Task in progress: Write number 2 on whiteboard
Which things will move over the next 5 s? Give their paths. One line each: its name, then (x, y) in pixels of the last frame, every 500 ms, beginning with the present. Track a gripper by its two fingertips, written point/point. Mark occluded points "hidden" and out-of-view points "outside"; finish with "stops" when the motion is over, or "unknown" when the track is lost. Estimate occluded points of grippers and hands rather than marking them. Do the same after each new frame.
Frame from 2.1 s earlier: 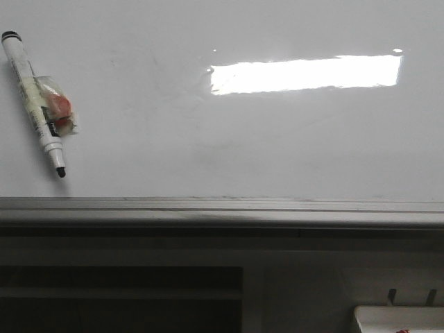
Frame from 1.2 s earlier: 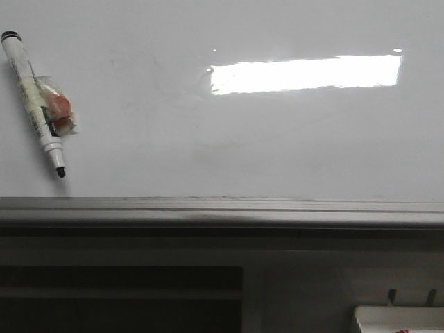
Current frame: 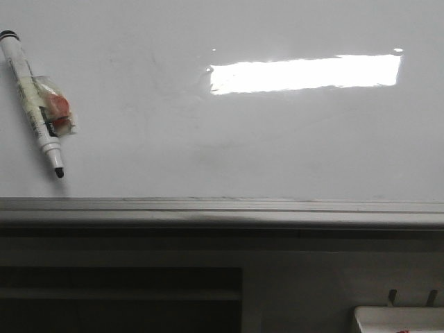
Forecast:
white marker with taped red magnet: (37, 104) (37, 104) (37, 104) (37, 104) (37, 104) (47, 99) (101, 78) (156, 94) (177, 112) (177, 116) (182, 99)
left gripper: outside outside outside outside outside (49, 77)/(83, 126) (94, 99)/(110, 127) (121, 125)/(137, 157) (128, 137)/(144, 180) (129, 140)/(144, 184) (127, 141)/(142, 184)
right gripper: outside outside outside outside outside outside outside (440, 80)/(430, 38) (349, 101)/(336, 62) (197, 137)/(179, 103) (185, 114)/(167, 87)

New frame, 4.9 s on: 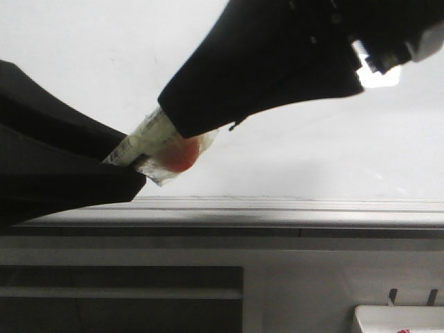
white marker with taped red magnet: (180, 113) (190, 41) (197, 10) (207, 7) (226, 8) (245, 17) (262, 60) (279, 104) (235, 95) (208, 81) (183, 58)
left gripper: (127, 141)/(142, 184) outside outside outside outside outside outside outside (21, 3)/(40, 28) (120, 42)/(149, 89) (144, 61)/(170, 104)
right gripper: (182, 132)/(162, 101) (200, 43)/(185, 29) outside outside outside outside outside (290, 110)/(282, 89) (251, 91)/(236, 64) (226, 72)/(208, 39) (207, 42)/(192, 21)

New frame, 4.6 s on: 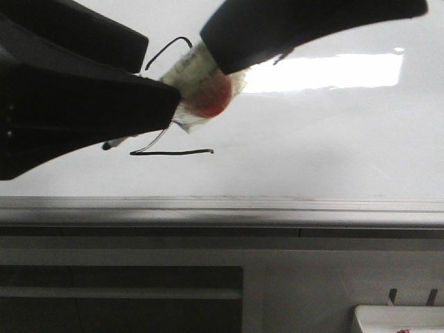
white marker with taped red magnet: (204, 79) (178, 53) (151, 26) (108, 57) (65, 88) stops
left gripper: (144, 51)/(176, 104) (144, 64)/(168, 104) (144, 76)/(160, 104) (109, 73)/(124, 120) (74, 69)/(89, 137) (74, 57)/(99, 119) (71, 47)/(106, 105) (32, 29)/(51, 66) outside outside outside
right gripper: (222, 68)/(204, 35) (203, 36)/(189, 17) (185, 4)/(175, 0) outside outside outside outside outside outside outside outside

